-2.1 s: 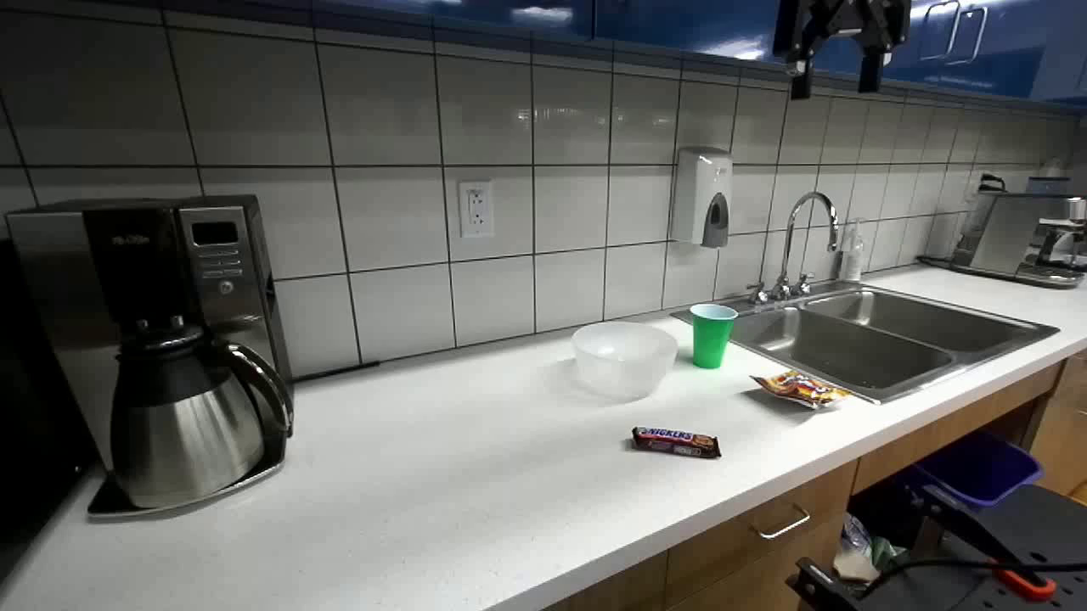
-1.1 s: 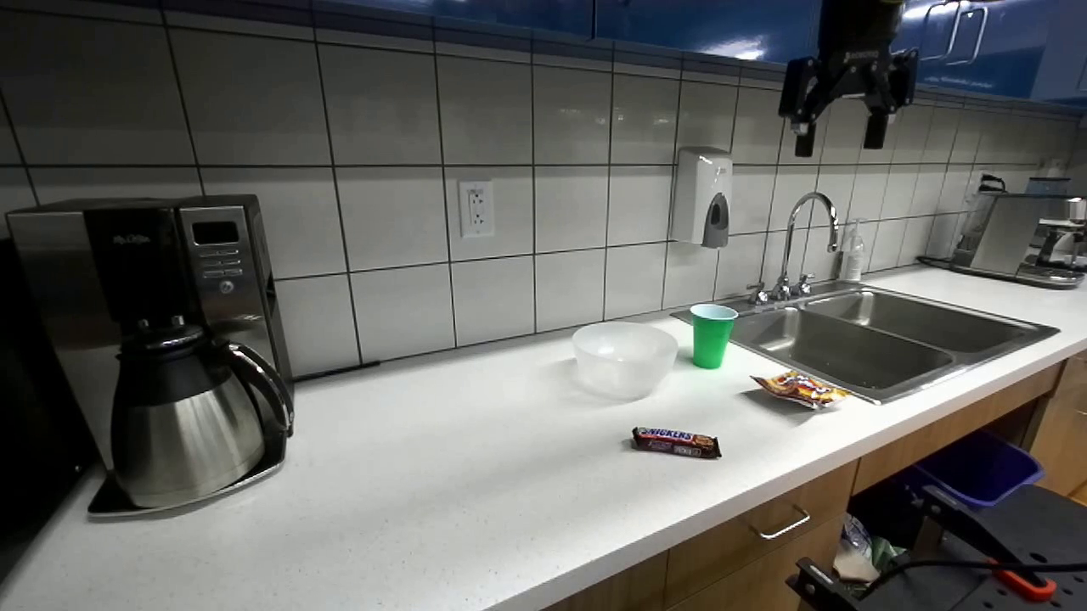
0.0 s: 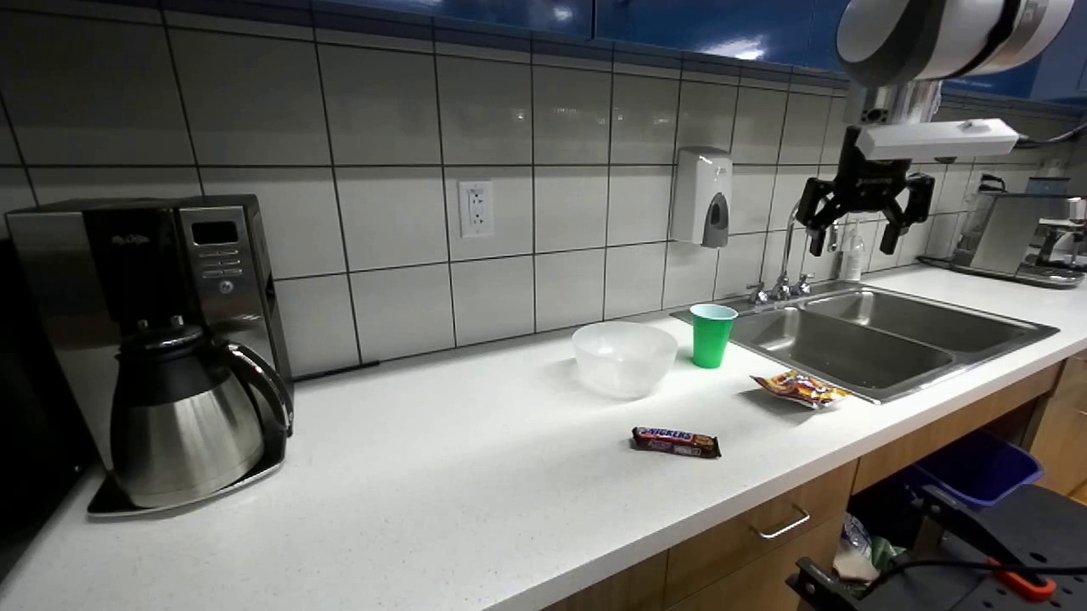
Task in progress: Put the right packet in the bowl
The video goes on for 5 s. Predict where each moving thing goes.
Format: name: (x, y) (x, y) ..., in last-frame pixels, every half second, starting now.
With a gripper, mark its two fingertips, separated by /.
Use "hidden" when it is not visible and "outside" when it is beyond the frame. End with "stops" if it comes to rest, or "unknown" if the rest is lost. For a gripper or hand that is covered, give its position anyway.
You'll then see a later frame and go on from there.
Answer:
orange and yellow snack packet: (800, 390) (800, 390) (800, 390) (800, 390) (800, 390) (800, 390) (800, 390) (802, 390) (809, 390) (814, 389) (808, 362)
gripper: (883, 251)/(819, 255) (864, 299)/(802, 301) (864, 329)/(803, 333) (851, 347)/(793, 353) (843, 369)/(785, 374) (844, 379)/(787, 382) (838, 379)/(783, 383) (826, 382)/(789, 384) (810, 386)/(806, 386) (812, 384)/(811, 384) (808, 357)/(807, 357)

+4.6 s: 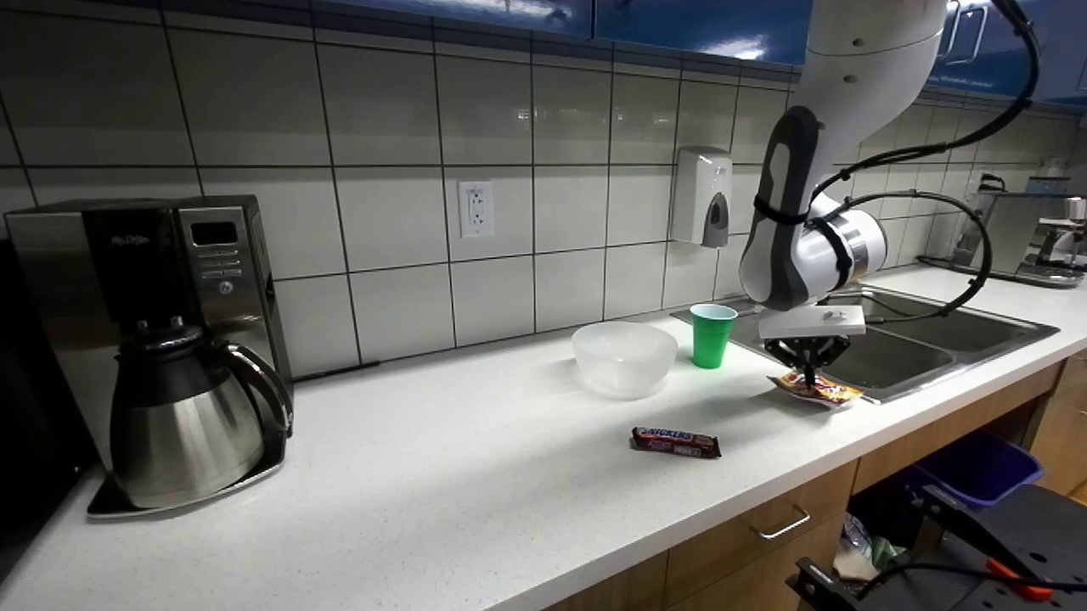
orange and yellow snack packet: (814, 389) (807, 355) (779, 323) (747, 295) (690, 309) (661, 326) (641, 341) (635, 352) (628, 364) stops
gripper: (812, 383)/(811, 383) (807, 348)/(807, 348) (795, 305)/(795, 305) (750, 286)/(749, 286) (692, 301)/(692, 301) (650, 321)/(649, 321) (638, 336)/(638, 336) (645, 345)/(629, 346) (657, 326)/(615, 328) (671, 304)/(620, 306) (705, 280)/(649, 283)

